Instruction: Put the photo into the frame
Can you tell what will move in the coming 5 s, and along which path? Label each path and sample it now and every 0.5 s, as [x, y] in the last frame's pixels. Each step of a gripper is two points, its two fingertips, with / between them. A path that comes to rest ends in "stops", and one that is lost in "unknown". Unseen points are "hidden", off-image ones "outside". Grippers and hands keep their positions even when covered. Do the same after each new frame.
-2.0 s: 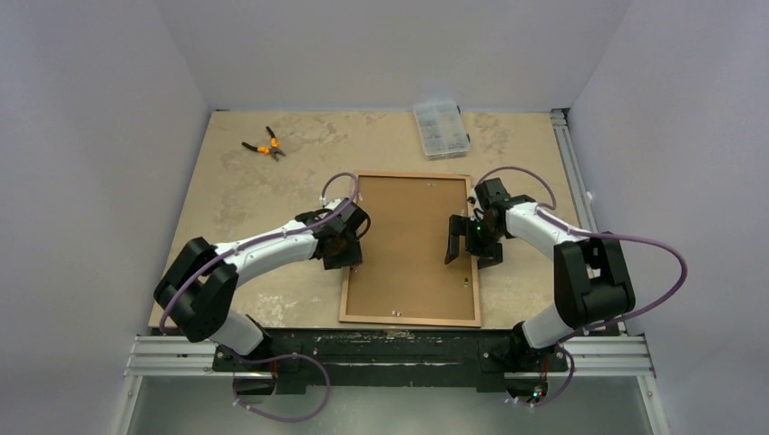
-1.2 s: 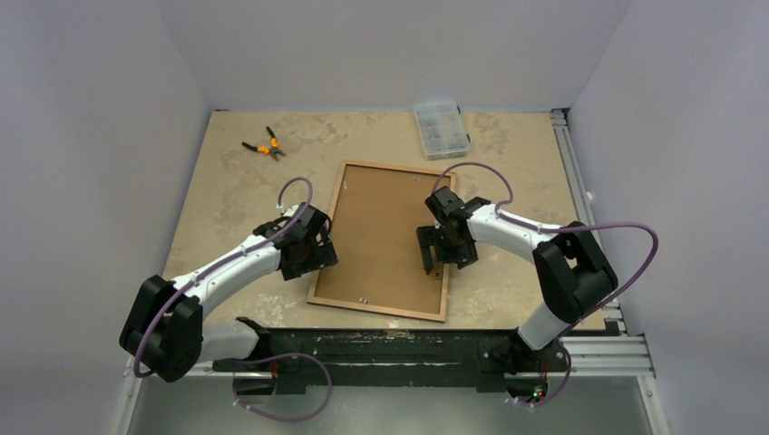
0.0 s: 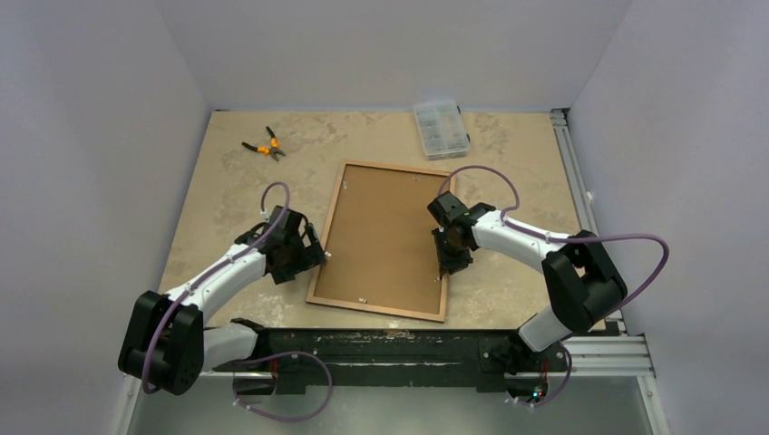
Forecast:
picture frame with photo: [388, 238] [392, 240] [396, 242] [396, 241] [396, 240] [395, 239] [395, 239] [396, 240] [398, 249] stops
robot's left gripper: [296, 276]/[324, 263] [322, 275]/[346, 264] [320, 273]/[345, 262] [327, 262]/[338, 258] [332, 259]/[334, 259] [317, 265]/[339, 259] [315, 265]/[344, 256] [328, 266]/[356, 257] [332, 289]/[361, 282] [314, 265]/[343, 253] [323, 262]/[350, 251]
robot's right gripper: [442, 272]/[446, 272] [436, 255]/[461, 258] [438, 263]/[465, 265] [439, 266]/[466, 268] [441, 265]/[468, 268] [452, 268]/[461, 269] [450, 268]/[461, 269] [431, 254]/[457, 257] [439, 270]/[465, 275] [434, 225]/[463, 229] [446, 216]/[456, 217]

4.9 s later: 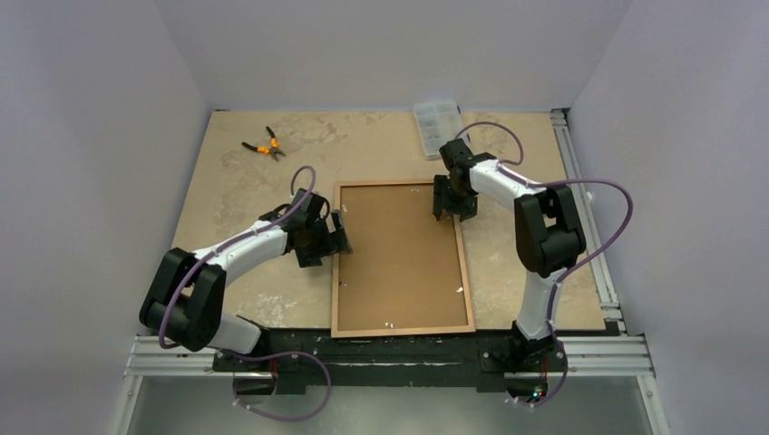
robot's left gripper: [323, 262]/[350, 251] [321, 262]/[349, 252] [324, 225]/[351, 215] [329, 213]/[352, 206] [335, 208]/[339, 207] [325, 213]/[350, 208] [329, 267]/[354, 254] [345, 245]/[370, 234] [352, 217]/[381, 210] [312, 292]/[336, 278] [324, 282]/[333, 276]
robot's right gripper: [441, 217]/[459, 219] [454, 215]/[455, 215] [444, 211]/[471, 216] [441, 220]/[468, 225] [441, 220]/[468, 225] [441, 221]/[468, 226] [447, 246]/[475, 251] [436, 282]/[465, 282] [410, 308]/[438, 306] [392, 297]/[418, 294] [390, 294]/[416, 293]

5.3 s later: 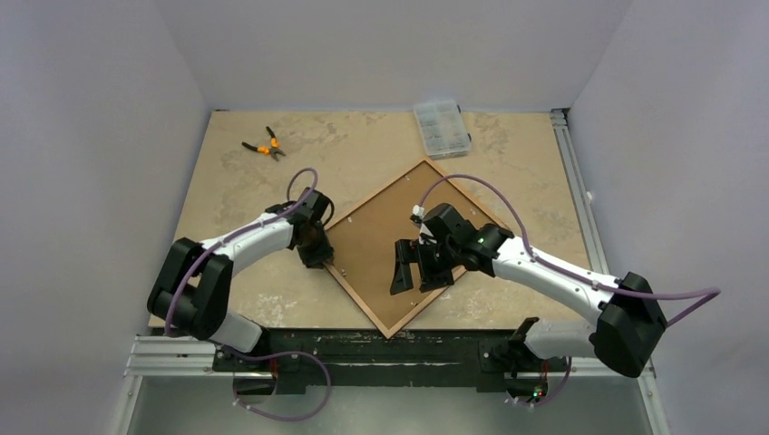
picture frame with photo: [411, 242] [411, 236] [410, 236] [410, 238] [407, 246] [398, 259] [390, 260] [383, 262] stops
robot's left gripper: [324, 265]/[330, 263] [324, 242]/[329, 242] [316, 260]/[343, 253] [335, 277]/[353, 261] [330, 272]/[350, 256] [312, 281]/[336, 266] [295, 272]/[323, 258] [290, 276]/[318, 263] [289, 276]/[318, 263] [298, 275]/[325, 263] [326, 270]/[352, 261]
robot's right gripper: [392, 290]/[418, 289] [438, 243]/[465, 250] [479, 217]/[508, 231] [472, 202]/[496, 218] [469, 231]/[492, 245] [464, 254]/[490, 268] [437, 274]/[465, 278] [446, 279]/[466, 279] [461, 278]/[463, 278] [441, 266]/[472, 268] [449, 252]/[479, 260]

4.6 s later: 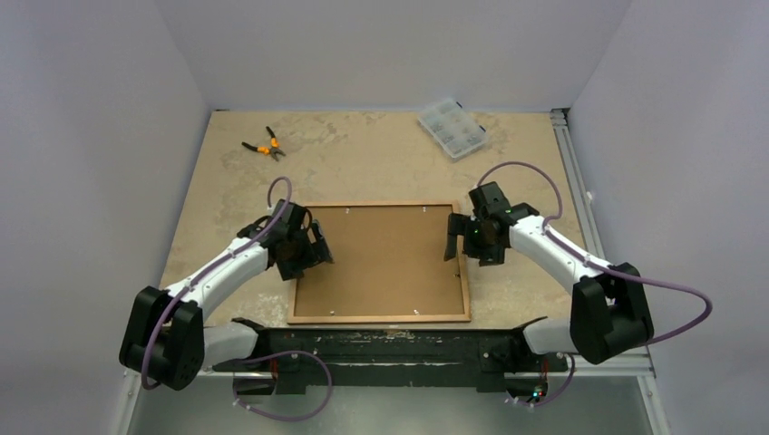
picture frame with photo: [380, 262] [380, 262] [385, 260] [400, 257] [409, 254] [411, 254] [411, 254] [401, 253] [382, 252] [365, 252] [364, 252]
robot's left gripper: [305, 274]/[330, 262] [324, 269]/[350, 260] [279, 269]/[307, 256] [309, 269]/[335, 258] [326, 262]/[354, 255] [319, 244]/[340, 239] [331, 239]/[332, 238] [324, 246]/[345, 238] [307, 237]/[334, 226] [309, 246]/[339, 239] [341, 260]/[372, 266]
robot's right gripper: [446, 257]/[476, 263] [449, 252]/[479, 260] [449, 251]/[477, 259] [453, 249]/[482, 258] [463, 248]/[492, 257] [464, 247]/[493, 257] [464, 247]/[493, 257] [464, 248]/[492, 257] [441, 256]/[469, 262] [419, 263]/[448, 265] [435, 296]/[456, 297]

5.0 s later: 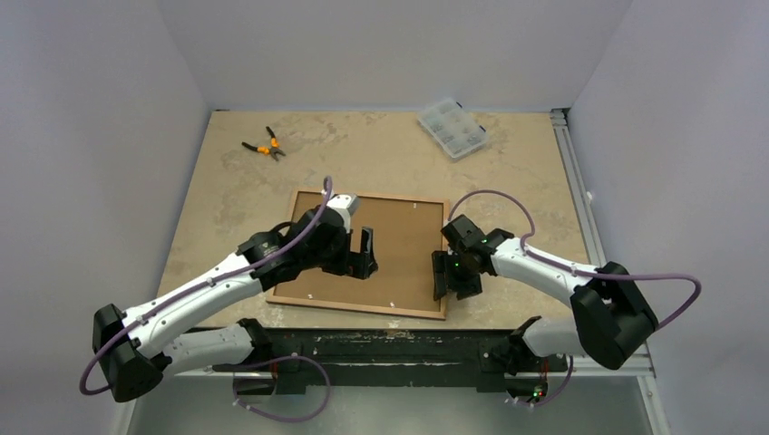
picture frame with photo: [364, 252] [353, 243] [343, 238] [339, 238] [334, 235] [329, 227] [326, 227] [324, 228] [326, 237] [325, 244] [319, 254]
robot's left gripper: [343, 259]/[375, 266] [359, 262]/[390, 281] [365, 280]/[392, 309] [350, 272]/[372, 293] [350, 277]/[352, 281] [345, 268]/[348, 272] [336, 268]/[341, 274] [329, 277]/[334, 284] [332, 284]/[336, 291] [333, 286]/[337, 293] [331, 264]/[351, 290]
robot's right gripper: [435, 297]/[454, 297] [438, 293]/[439, 293] [425, 266]/[426, 266] [425, 267]/[427, 267] [416, 253]/[418, 253] [418, 221]/[448, 218] [445, 212]/[473, 188] [425, 263]/[430, 218] [412, 275]/[407, 234] [388, 274]/[383, 258] [387, 266]/[385, 260]

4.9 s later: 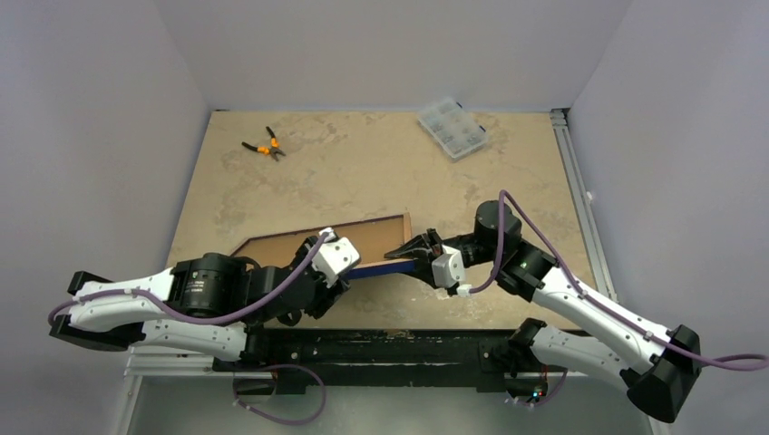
picture frame with photo: [320, 254] [316, 257] [332, 235] [363, 215] [374, 217] [369, 226] [370, 228] [372, 232] [373, 232] [368, 235] [364, 239]
robot's left gripper: [331, 269]/[345, 289] [331, 244]/[359, 272] [315, 241]/[341, 263] [334, 261]/[365, 281] [359, 273]/[392, 288] [376, 288]/[407, 303] [386, 294]/[417, 308] [387, 297]/[418, 311] [388, 305]/[418, 318] [395, 307]/[423, 320] [434, 307]/[461, 321]
robot's right gripper: [386, 266]/[385, 260] [389, 259]/[389, 252] [404, 230]/[407, 226] [447, 213]/[451, 213] [451, 231]/[456, 235] [448, 241]/[454, 246] [450, 243]/[461, 248] [459, 231]/[485, 239] [455, 250]/[479, 261] [437, 254]/[457, 265] [430, 226]/[452, 236]

